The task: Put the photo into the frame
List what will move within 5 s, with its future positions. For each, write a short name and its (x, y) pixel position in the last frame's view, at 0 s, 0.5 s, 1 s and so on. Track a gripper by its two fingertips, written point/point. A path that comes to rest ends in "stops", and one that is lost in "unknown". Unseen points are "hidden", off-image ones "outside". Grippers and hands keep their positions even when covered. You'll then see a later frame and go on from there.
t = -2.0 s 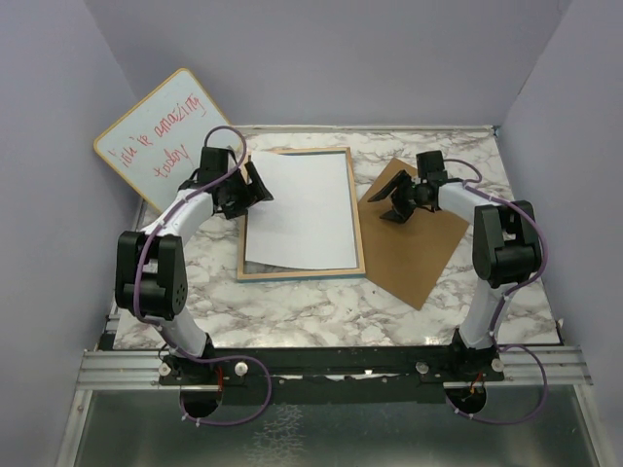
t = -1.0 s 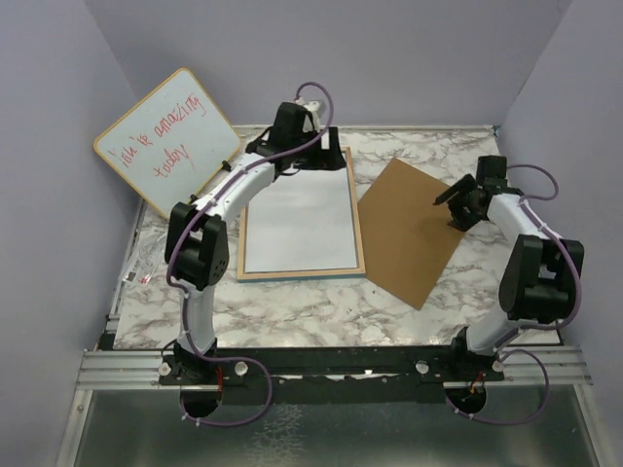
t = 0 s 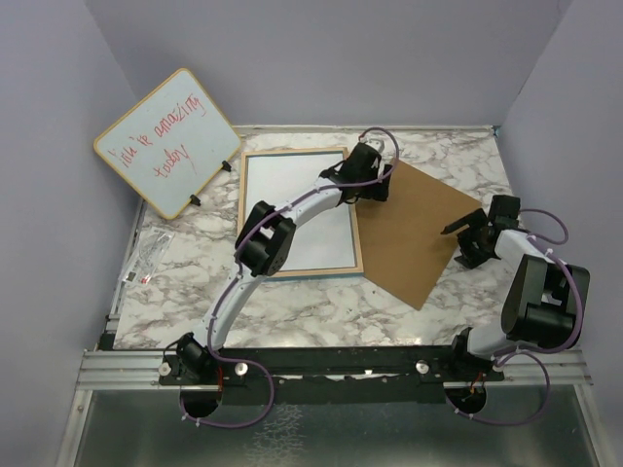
brown backing board: (411, 230) (411, 230) (424, 228) (428, 229) (426, 232) (424, 236) (422, 234) (423, 233) (427, 233) (418, 230) (399, 232)
robot's left gripper: (359, 189)/(384, 193) (364, 196)/(382, 199) (373, 203)/(387, 205) (378, 208)/(391, 210) (375, 211)/(391, 212) (368, 222)/(389, 226) (369, 224)/(390, 228) (371, 224)/(388, 226) (374, 225)/(390, 226) (373, 207)/(390, 209) (350, 210)/(368, 211)
robot's right gripper: (444, 233)/(457, 257) (440, 230)/(452, 253) (460, 214)/(475, 237) (466, 215)/(483, 236) (461, 222)/(479, 241) (463, 239)/(481, 260) (459, 235)/(476, 256) (462, 230)/(477, 251) (467, 228)/(483, 248) (453, 239)/(466, 260) (439, 239)/(449, 260)

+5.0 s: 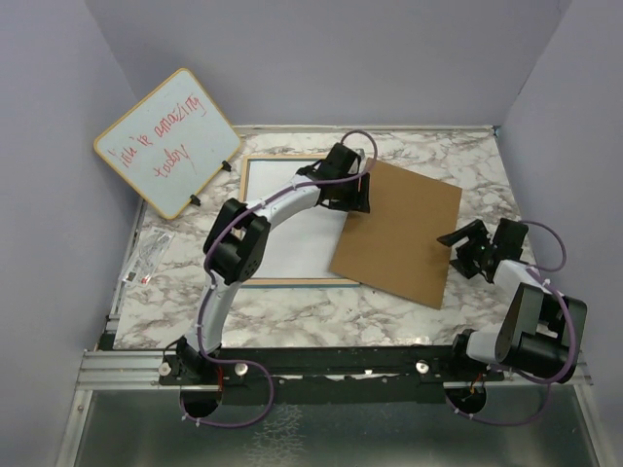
brown backing board: (399, 232) (393, 233) (392, 232) (391, 232) (392, 232) (393, 224) (376, 199) (374, 190) (372, 182) (371, 175) (355, 172)
robot's left gripper: (351, 210)/(369, 211) (323, 214)/(347, 214) (326, 237)/(345, 237) (329, 245)/(348, 244) (334, 249)/(340, 249) (336, 232)/(337, 232) (323, 202)/(323, 202) (327, 189)/(327, 189) (327, 189)/(327, 189) (323, 187)/(323, 187) (318, 189)/(318, 189)
robot's right gripper: (439, 239)/(450, 260) (435, 242)/(445, 263) (433, 242)/(443, 263) (433, 242)/(442, 263) (432, 242)/(442, 263) (429, 242)/(438, 262) (424, 245)/(431, 267) (420, 239)/(421, 261) (426, 206)/(420, 223) (424, 191)/(422, 198) (416, 198)/(416, 198)

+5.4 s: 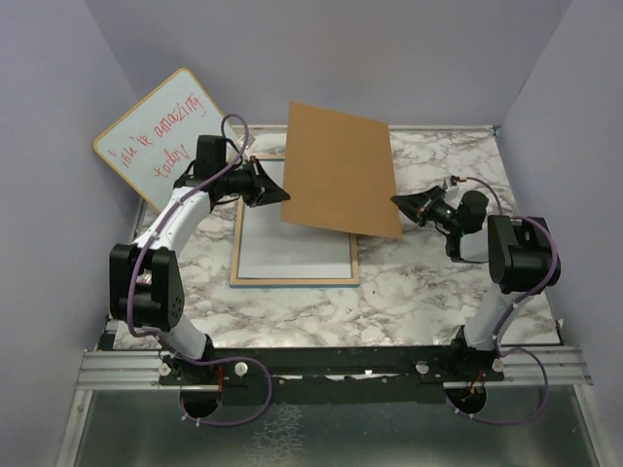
white photo sheet: (296, 218) (296, 218) (296, 218) hidden hidden hidden (296, 218) (296, 218) (301, 217) (319, 226) (330, 236)
wooden picture frame: (296, 218) (296, 218) (296, 218) (296, 218) (296, 218) (296, 218) (296, 218) (296, 218) (301, 217) (319, 227) (330, 237)
brown backing board: (341, 169) (309, 189) (297, 210) (297, 213) (296, 215) (298, 213) (302, 208) (303, 209) (307, 208) (325, 218) (335, 228)
robot's left gripper: (290, 197)/(290, 196) (260, 226)/(260, 226) (246, 245)/(248, 245) (243, 250)/(246, 249) (237, 257)/(239, 257) (228, 246)/(238, 243) (224, 230)/(250, 221) (227, 220)/(252, 212) (243, 214)/(261, 205) (263, 220)/(280, 213) (269, 234)/(292, 225)
robot's right gripper: (392, 200)/(392, 200) (363, 210)/(363, 210) (348, 227)/(349, 228) (347, 230)/(348, 231) (344, 235)/(346, 236) (344, 235)/(350, 242) (348, 212)/(360, 220) (352, 210)/(371, 219) (341, 201)/(360, 210) (358, 213)/(376, 221) (371, 224)/(392, 233)

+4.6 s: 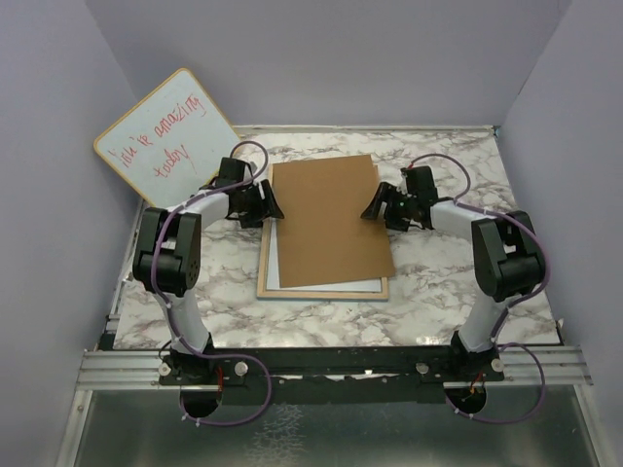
white photo sheet: (323, 229) (330, 236) (333, 239) (335, 243) (336, 243) (336, 243) (336, 243) (336, 243) (336, 243) (337, 244) (341, 247)
wooden picture frame: (323, 230) (330, 237) (333, 240) (335, 243) (336, 244) (336, 244) (336, 244) (336, 244) (336, 244) (337, 245) (341, 248)
brown backing board: (329, 221) (335, 228) (336, 231) (338, 235) (336, 237) (336, 237) (336, 237) (336, 237) (336, 237) (338, 239) (342, 242)
robot's left gripper: (266, 224)/(284, 216) (267, 236)/(290, 227) (273, 243)/(286, 239) (275, 245)/(288, 240) (276, 246)/(290, 241) (271, 229)/(292, 222) (282, 173)/(299, 169) (289, 167)/(304, 163) (288, 169)/(305, 166) (290, 171)/(303, 169) (294, 175)/(302, 173)
robot's right gripper: (362, 216)/(381, 225) (372, 225)/(393, 234) (377, 247)/(392, 255) (379, 252)/(395, 260) (378, 252)/(389, 258) (372, 220)/(384, 227) (371, 177)/(387, 185) (377, 170)/(392, 177) (372, 168)/(387, 174) (376, 172)/(391, 179) (374, 173)/(390, 180)

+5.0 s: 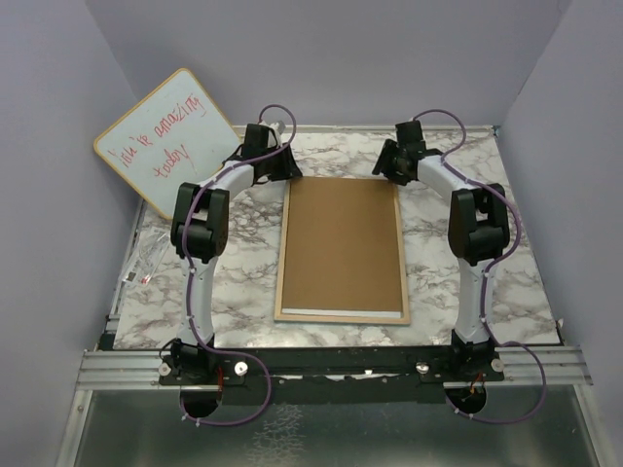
white photo sheet: (342, 247) (349, 254) (350, 259) (349, 268) (349, 270) (349, 270) (349, 270) (349, 270) hidden hidden hidden
wooden picture frame: (342, 248) (349, 255) (350, 260) (349, 269) stops
brown backing board: (343, 242) (349, 248) (350, 253) (349, 264) (349, 266) stops
robot's left gripper: (294, 176)/(301, 174) (296, 182)/(302, 182) (296, 186)/(302, 186) (294, 186)/(304, 185) (282, 189)/(297, 187) (280, 213)/(289, 211) (284, 214)/(291, 212) stops
robot's right gripper: (374, 173)/(389, 180) (361, 174)/(374, 180) (359, 180)/(371, 186) (359, 191)/(371, 196) (359, 194)/(370, 197) (346, 190)/(356, 191) (337, 187)/(347, 189) (332, 193)/(340, 195) (333, 197)/(340, 198) (336, 206)/(342, 208) (345, 200)/(354, 202)

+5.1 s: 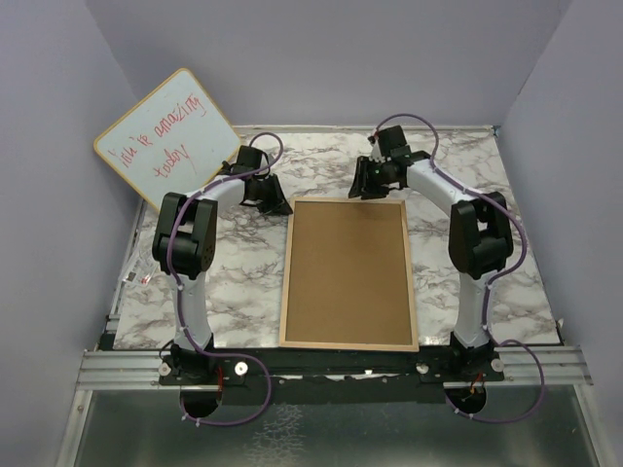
wooden picture frame: (349, 270) (349, 270) (349, 270) (349, 270) (349, 270) (349, 270) (349, 270) (349, 270) (349, 264) (353, 239) (355, 221)
brown backing board: (349, 270) (349, 270) (349, 270) (349, 270) (349, 270) (349, 270) (349, 270) (349, 270) (349, 263) (353, 239) (354, 220)
robot's left gripper: (289, 213)/(291, 212) (288, 213)/(292, 212) (287, 214)/(293, 211) (283, 215)/(297, 210) (279, 224)/(296, 219) (286, 228)/(297, 224) (288, 225)/(297, 222) (291, 225)/(300, 221) (293, 222)/(302, 218) (299, 206)/(309, 203) (312, 196)/(320, 192)
robot's right gripper: (350, 196)/(361, 198) (370, 195)/(383, 197) (391, 200)/(406, 206) (400, 228)/(420, 238) (392, 241)/(412, 253) (395, 220)/(413, 230) (396, 206)/(409, 213) (391, 224)/(407, 233) (393, 215)/(408, 224) (397, 176)/(409, 185) (395, 137)/(401, 145)

